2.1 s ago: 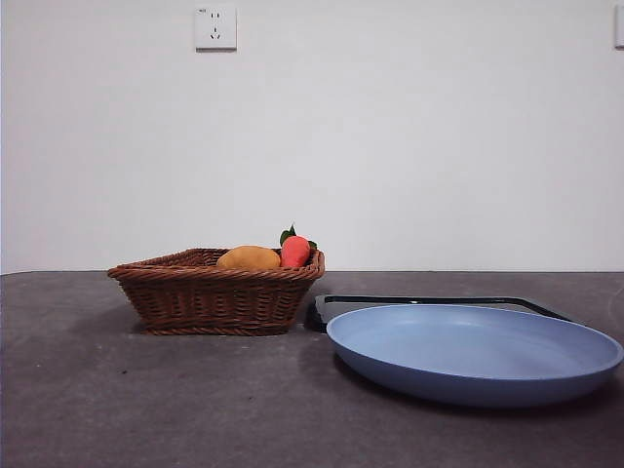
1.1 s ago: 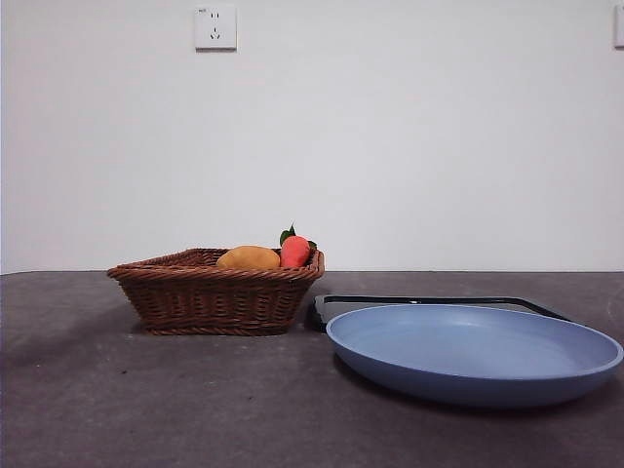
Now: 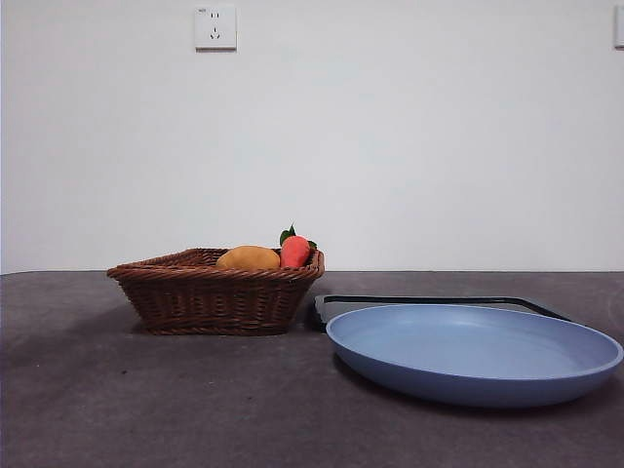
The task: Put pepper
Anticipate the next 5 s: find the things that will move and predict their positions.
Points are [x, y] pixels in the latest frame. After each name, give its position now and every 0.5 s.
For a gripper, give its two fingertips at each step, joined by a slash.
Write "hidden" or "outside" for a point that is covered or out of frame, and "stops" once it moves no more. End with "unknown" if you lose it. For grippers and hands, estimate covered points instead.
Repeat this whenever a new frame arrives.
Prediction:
blue plate: [475, 355] [475, 355] [475, 355] [475, 355] [485, 270] [498, 155] [504, 89] [505, 77] [505, 77] [496, 94] [448, 194]
green pepper: hidden hidden hidden hidden hidden hidden hidden hidden hidden [242, 233] [337, 107]
left gripper: outside outside outside outside outside [131, 174]/[187, 148] [190, 218]/[244, 207] [208, 279]/[262, 276] [211, 290]/[244, 288] [228, 233]/[261, 235] [310, 111]/[357, 110]
right gripper: outside [554, 177]/[613, 203] [543, 279]/[598, 294] [556, 340]/[577, 345] [576, 259]/[587, 264] [595, 136]/[608, 144] [612, 72]/[622, 85] [615, 61]/[622, 75] [615, 61]/[622, 75] [603, 79]/[613, 91] [547, 186]/[554, 191]

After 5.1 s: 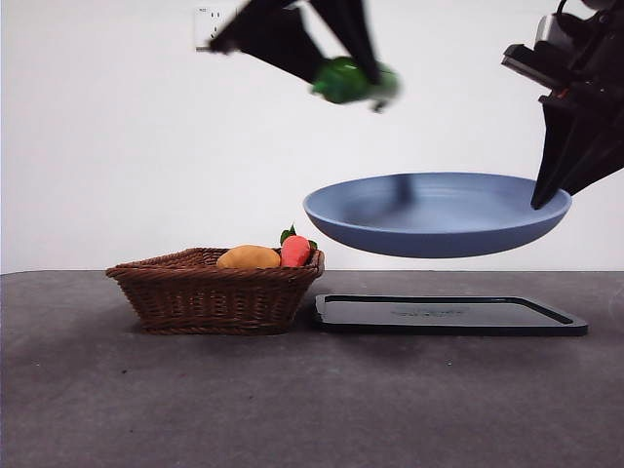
blue plate: [438, 214] [443, 213] [453, 220] [462, 208] [453, 248] [446, 294] [446, 299] stops
green pepper: [356, 82] [412, 185] [417, 204] [429, 193] [430, 236] [426, 285] [426, 290] stops
left gripper: [327, 86]/[376, 84] [384, 190]/[431, 197] [384, 176]/[428, 173] outside outside outside outside outside outside outside outside
right gripper: [535, 208]/[542, 212] [543, 209]/[551, 213] [558, 213]/[567, 218] [565, 203]/[573, 210] [541, 243]/[546, 253] [527, 290]/[535, 299] [549, 179]/[568, 190] [563, 107]/[588, 120] outside outside outside

